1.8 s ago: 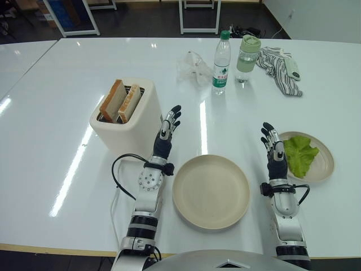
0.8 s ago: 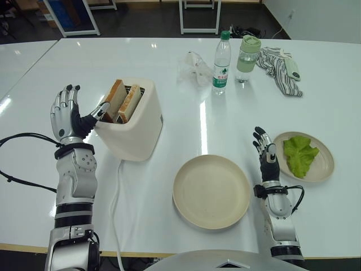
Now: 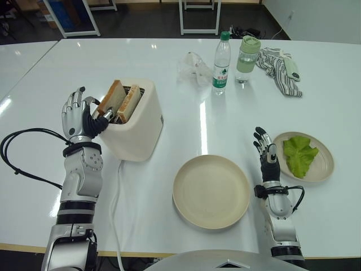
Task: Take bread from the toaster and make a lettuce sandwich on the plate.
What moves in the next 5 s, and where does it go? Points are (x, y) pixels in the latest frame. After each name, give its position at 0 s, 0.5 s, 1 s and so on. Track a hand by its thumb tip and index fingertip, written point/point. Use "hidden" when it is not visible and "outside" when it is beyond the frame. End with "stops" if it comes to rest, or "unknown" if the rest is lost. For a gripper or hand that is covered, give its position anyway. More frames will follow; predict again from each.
white bread slice with brown crust: (115, 106) (105, 87) (144, 86) (188, 123) (210, 172) (214, 186) (216, 191) stops
green lettuce leaf: (300, 155) (300, 155) (300, 155) (300, 155) (300, 155) (300, 155) (300, 155) (300, 155) (299, 154) (299, 152) (295, 146)
left robot hand: (112, 110)/(99, 103) (98, 91)/(87, 83) (133, 91)/(122, 79) (175, 121)/(168, 110) (199, 159)/(196, 150) (205, 172)/(202, 162) (196, 157)/(193, 141) (181, 134)/(190, 120) (175, 134)/(190, 119) (170, 134)/(190, 118) (170, 134)/(189, 119)
right robot hand: (272, 146)/(258, 128) (274, 148)/(259, 130) (274, 148)/(259, 131) (274, 147)/(260, 131) (275, 147)/(261, 130) (277, 146)/(263, 130) (277, 146)/(263, 130) (278, 146)/(289, 116) (289, 157)/(298, 136) (300, 169)/(307, 156) (304, 161)/(309, 149)

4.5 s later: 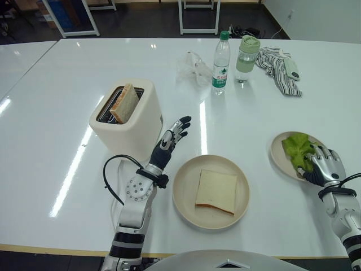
white bread slice with pale crust: (127, 108) (127, 108) (127, 108) (127, 108) (127, 108) (127, 108) (127, 108) (127, 108) (127, 108) (127, 108) (143, 114)
green lettuce leaf: (299, 152) (295, 146) (291, 139) (252, 151) (211, 181) (215, 184) (217, 187) stops
left robot hand: (170, 134)/(190, 118) (170, 134)/(189, 119) (170, 135)/(188, 120) (170, 136)/(189, 121) (171, 136)/(189, 123) (172, 137)/(190, 123) (173, 137)/(190, 124) (171, 138)/(188, 124) (143, 113)/(130, 79) (127, 112)/(106, 93) (137, 116)/(126, 106)
right robot hand: (300, 169)/(307, 156) (304, 161)/(309, 149) (308, 154)/(310, 142) (273, 162)/(272, 150) (232, 188)/(229, 176) (234, 194)/(231, 181) (235, 200)/(232, 185) (245, 197)/(246, 159) (266, 164)/(263, 131) (265, 163)/(262, 134) (267, 164)/(264, 136)

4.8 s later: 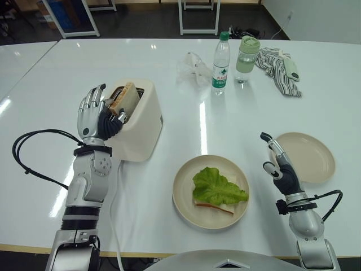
white bread slice with brown crust: (217, 191) (217, 191) (217, 191) (217, 191) (217, 191) (217, 191) (214, 189) (212, 186) (207, 181) (206, 179) (206, 179)
white bread slice with pale crust: (127, 106) (167, 126) (207, 145) (218, 158) (218, 172) (218, 181) (216, 184) (214, 183) (209, 180) (207, 178) (207, 175)
green lettuce leaf: (218, 187) (218, 187) (218, 187) (218, 187) (218, 187) (218, 188) (215, 186) (214, 184) (209, 179) (207, 177) (207, 176)
large beige plate: (212, 192) (212, 192) (212, 192) (212, 192) (212, 192) (212, 192) (208, 189) (206, 187) (202, 183) stops
left robot hand: (124, 112)/(112, 102) (156, 123)/(148, 112) (189, 135)/(184, 123) (202, 143)/(200, 133) (206, 155)/(204, 147) (208, 164)/(204, 155) (207, 168)/(204, 158) (206, 167)/(203, 158) (205, 164)/(200, 156) (206, 147)/(201, 117) (191, 143)/(195, 116)
right robot hand: (265, 165)/(262, 136) (270, 164)/(267, 137) (274, 163)/(272, 137) (286, 163)/(284, 139) (286, 164)/(286, 141) (284, 166)/(284, 143) (256, 185)/(255, 151) (216, 223)/(211, 181) (200, 224)/(197, 185) (197, 219)/(194, 182) (203, 208)/(202, 158)

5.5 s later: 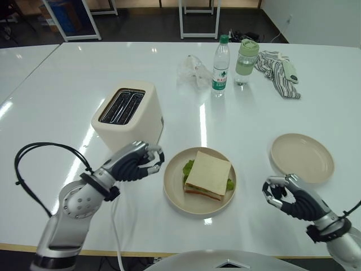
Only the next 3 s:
white bread slice with brown crust: (206, 178) (206, 178) (206, 172) (212, 144) (216, 131) (217, 126) (219, 122)
white bread slice with pale crust: (208, 174) (208, 174) (208, 168) (215, 140) (219, 126) (220, 122) (222, 118)
green lettuce leaf: (207, 176) (207, 176) (206, 170) (213, 142) (216, 128) (218, 124) (219, 120)
large beige plate: (200, 181) (200, 181) (200, 172) (207, 143) (211, 128) (213, 124) (214, 120)
left robot hand: (159, 168)/(162, 160) (147, 213)/(152, 208) (166, 209)/(169, 205) (185, 178)/(187, 172) (185, 156)/(189, 148) (173, 142)/(181, 129) (161, 128)/(173, 111)
right robot hand: (269, 200)/(265, 190) (253, 238)/(249, 231) (224, 217)/(222, 212) (217, 181)/(217, 176) (226, 162)/(223, 154) (246, 155)/(236, 142) (266, 148)/(249, 129)

